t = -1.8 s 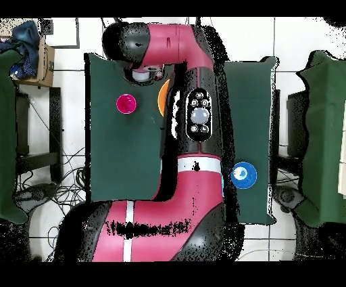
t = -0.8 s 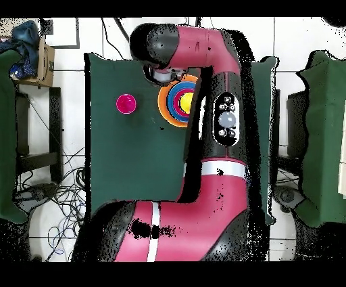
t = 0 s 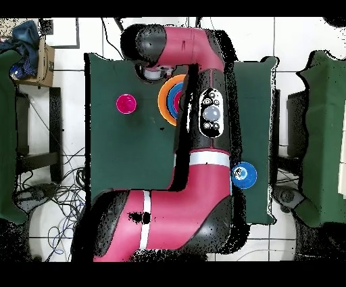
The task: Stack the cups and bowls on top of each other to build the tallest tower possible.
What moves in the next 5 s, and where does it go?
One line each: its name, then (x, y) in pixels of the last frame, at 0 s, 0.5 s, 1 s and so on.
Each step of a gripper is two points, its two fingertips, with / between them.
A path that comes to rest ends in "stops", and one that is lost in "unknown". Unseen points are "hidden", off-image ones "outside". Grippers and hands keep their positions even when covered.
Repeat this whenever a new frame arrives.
gripper: (152, 73)/(163, 75) (145, 73)/(157, 74) (141, 66)/(153, 68) (138, 63)/(151, 64) (136, 70)/(148, 70) (134, 75)/(145, 76) (136, 77)/(142, 78) (139, 79)/(139, 79) (134, 79)/(144, 79) (132, 75)/(143, 76) (126, 64)/(138, 65)

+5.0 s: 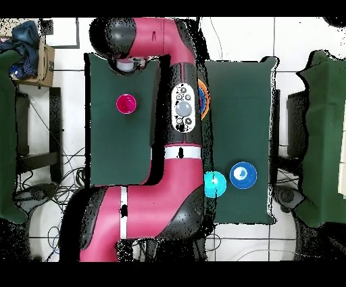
gripper: (126, 64)/(138, 65) (121, 65)/(133, 66) (119, 76)/(131, 77) (118, 82)/(131, 82) (124, 83)/(135, 83) (131, 83)/(142, 83) (138, 82)/(149, 82) (141, 89)/(152, 89) (139, 94)/(149, 94) (136, 92)/(147, 91) (135, 89)/(146, 89)

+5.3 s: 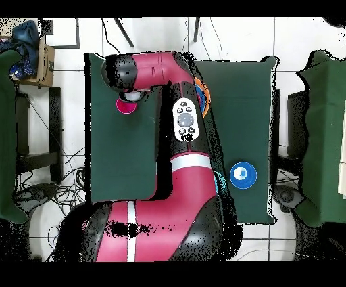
small pink cup: (126, 103) (126, 103) (126, 103) (126, 103) (126, 103) (126, 103) hidden hidden hidden (123, 98) (134, 82)
gripper: (135, 89)/(146, 88) (134, 93)/(145, 92) (135, 98)/(145, 97) (136, 100)/(146, 99) (134, 102)/(144, 101) (127, 105)/(137, 103) (126, 107)/(136, 105) (129, 106)/(139, 104) (132, 99)/(132, 99) (133, 97)/(133, 97) (146, 81)/(146, 81)

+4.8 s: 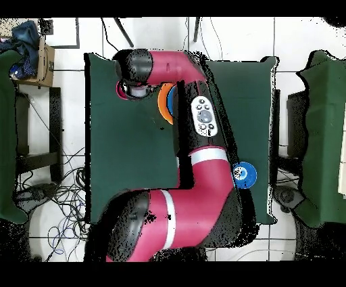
small pink cup: (127, 89) (143, 70) (159, 68) (164, 83) (165, 93) (172, 86) (183, 77) (194, 77) (195, 80) stops
gripper: (138, 89)/(138, 89) (157, 70)/(157, 70) (173, 71)/(173, 71) (177, 85)/(177, 85) (178, 92)/(178, 92) (183, 83)/(183, 83) (198, 75)/(198, 75) (206, 75)/(206, 75) (204, 79)/(204, 79) (202, 80)/(202, 80) (201, 78)/(201, 78)

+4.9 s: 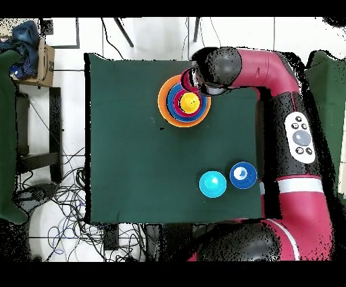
small pink cup: (193, 80) (192, 80) (191, 80) (187, 78) (185, 76) (184, 75) (185, 71) (185, 71) (184, 73) (183, 77) (183, 82)
gripper: (201, 78)/(201, 78) (200, 77)/(200, 77) (199, 77)/(199, 77) (196, 75)/(196, 75) (193, 74)/(193, 74) (195, 72)/(195, 72) (196, 68)/(196, 68) (196, 68)/(196, 68) (195, 70)/(195, 70) (193, 74)/(193, 74) (192, 82)/(192, 82)

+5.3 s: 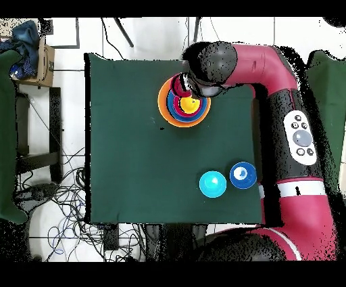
small pink cup: (183, 86) (186, 88) (188, 92) (191, 89) (196, 84) (196, 80) (193, 78) (186, 79) (180, 68) (178, 44) hidden
gripper: (193, 85)/(193, 85) (196, 86)/(196, 86) (196, 92)/(196, 92) (201, 88)/(201, 88) (207, 83)/(207, 83) (209, 77)/(209, 77) (201, 77)/(201, 77) (194, 79)/(194, 79) (187, 80)/(198, 77) stops

